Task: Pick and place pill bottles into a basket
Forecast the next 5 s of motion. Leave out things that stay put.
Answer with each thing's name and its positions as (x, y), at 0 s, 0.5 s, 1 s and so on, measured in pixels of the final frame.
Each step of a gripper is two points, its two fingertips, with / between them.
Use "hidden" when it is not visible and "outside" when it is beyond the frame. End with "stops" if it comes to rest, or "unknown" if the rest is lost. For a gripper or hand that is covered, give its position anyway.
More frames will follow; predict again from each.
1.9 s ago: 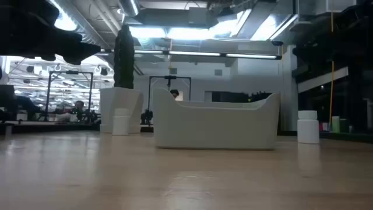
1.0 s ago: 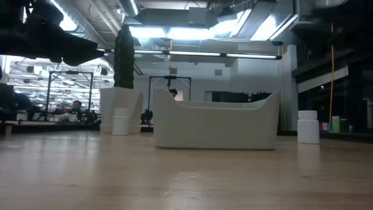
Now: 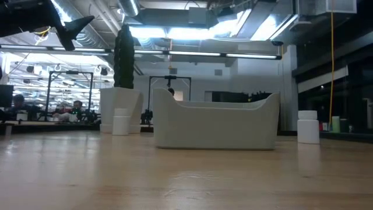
white pill bottle: (308, 127) (308, 127) (308, 127) (308, 127) (308, 127) (308, 127) (294, 122) (269, 113) (244, 104) (229, 110) (223, 119)
robot's left gripper: (96, 18)/outside (101, 40)/(99, 15) outside (152, 3)/outside (161, 14)/outside (161, 14)/outside (162, 14)/outside (161, 14)/outside (155, 7)/outside outside (149, 3)/outside
robot's right gripper: outside outside (288, 4)/(289, 18) (307, 60)/(312, 71) (312, 96)/(320, 102) (307, 121)/(315, 123) (300, 116)/(304, 117) (256, 55)/(259, 62) (236, 79)/(237, 83) (226, 104)/(227, 107) (223, 71)/(228, 80)

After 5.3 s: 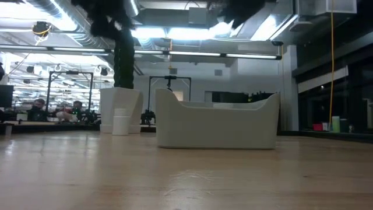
robot's left gripper: (128, 46)/(135, 35) (109, 92)/(113, 89) (115, 111)/(123, 113) (117, 115)/(123, 116) (116, 122)/(121, 122) (120, 128)/(121, 129) (120, 129)/(122, 128) (121, 124)/(126, 122) (152, 14)/(156, 4) outside outside
robot's right gripper: (226, 21)/(234, 26) outside/(257, 5) (249, 2)/(257, 8) (249, 3)/(257, 8) (249, 2)/(257, 9) (249, 2)/(257, 9) (249, 2)/(257, 9) (233, 16)/(237, 22) (202, 34)/(207, 40) (181, 48)/(184, 57) (181, 66)/(185, 71)

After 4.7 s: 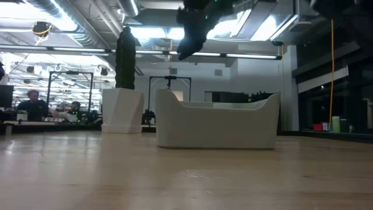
robot's right gripper: (177, 52)/(180, 59) (180, 69)/(184, 74) (174, 86)/(177, 92) (172, 104)/(179, 108) (177, 118)/(182, 121) (179, 119)/(184, 122) (176, 121)/(181, 126) (170, 123)/(174, 129) (170, 124)/(173, 128) (171, 124)/(173, 128) (174, 127)/(179, 131)

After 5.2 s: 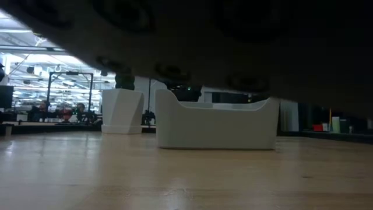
white pill bottle: hidden hidden hidden hidden (203, 18) (204, 5) (205, 4) hidden hidden hidden hidden
robot's left gripper: outside outside outside outside (144, 11)/outside (156, 25)/(152, 6) (165, 23)/(169, 5) (162, 24)/(170, 11) (149, 27)/(154, 20) (151, 21)/(156, 15) outside
robot's right gripper: (176, 128)/(181, 131) (177, 127)/(180, 129) (183, 95)/(186, 96) (206, 46)/(209, 49) (211, 19)/(213, 25) (214, 2)/(215, 11) (211, 6)/(211, 9) outside outside outside outside

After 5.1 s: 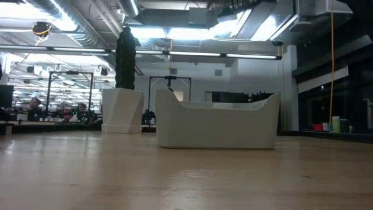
robot's right gripper: outside outside outside outside outside outside outside outside/(201, 3) outside outside outside

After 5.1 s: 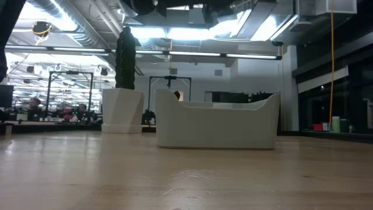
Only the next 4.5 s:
white pill bottle: hidden (244, 0) (245, 1) (245, 1) hidden hidden (231, 34) (202, 47) (192, 83) hidden
robot's left gripper: outside (254, 5)/outside (254, 1)/outside outside (253, 8)/outside (217, 43)/(226, 36) outside outside outside outside
robot's right gripper: outside outside outside/(250, 1) outside outside outside (238, 16)/(237, 27) (196, 34)/(195, 44) (189, 80)/(190, 86) (189, 117)/(190, 118)

